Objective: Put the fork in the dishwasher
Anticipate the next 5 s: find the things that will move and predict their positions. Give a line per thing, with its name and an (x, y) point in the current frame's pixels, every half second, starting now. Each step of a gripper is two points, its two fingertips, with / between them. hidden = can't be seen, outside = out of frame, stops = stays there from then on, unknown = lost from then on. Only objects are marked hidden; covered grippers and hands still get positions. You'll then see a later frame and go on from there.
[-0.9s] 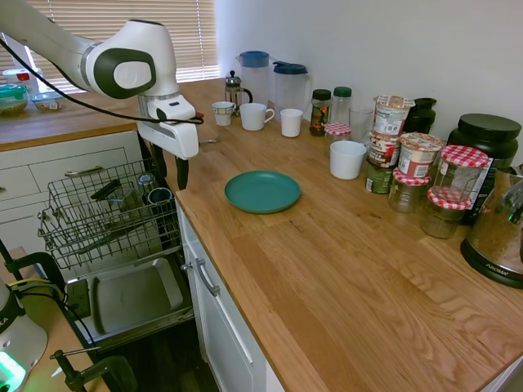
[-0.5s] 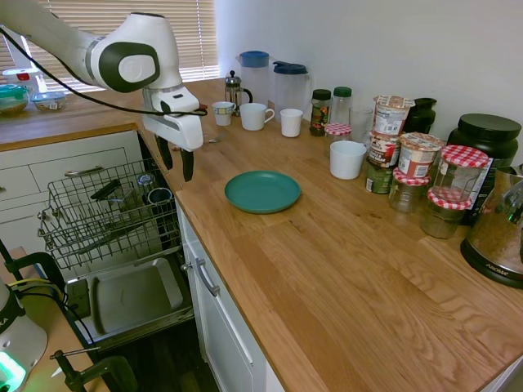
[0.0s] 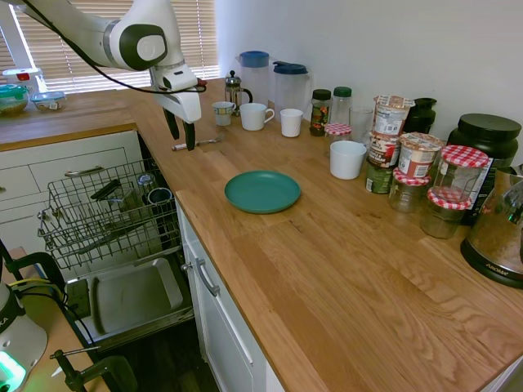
metal fork with white handle: (196, 144) (196, 144) (196, 144) (196, 144) (196, 144) (196, 144) (197, 143) (198, 143) (199, 137) (183, 134) (145, 143)
white robot gripper with black fingers: (177, 139)/(190, 149) (190, 127)/(202, 137) (192, 133)/(203, 144) (195, 136)/(205, 146) (197, 139)/(207, 149) (198, 141)/(207, 149) (200, 143)/(204, 146) (201, 143)/(203, 145) (202, 135)/(205, 137) (187, 131)/(190, 133) (150, 140)/(153, 142)

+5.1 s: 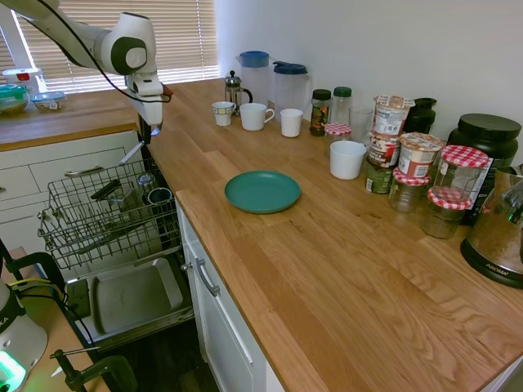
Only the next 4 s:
metal fork with white handle: (140, 145) (113, 163) (101, 189) (92, 217) (99, 227) (99, 227) (102, 240) stops
white robot gripper with black fingers: (145, 142)/(147, 144) (117, 160)/(120, 161) (105, 185)/(108, 187) (97, 212)/(100, 214) (103, 220)/(105, 223) (101, 218)/(104, 222) (96, 208)/(103, 226) (93, 203)/(100, 218) (87, 185)/(96, 200)

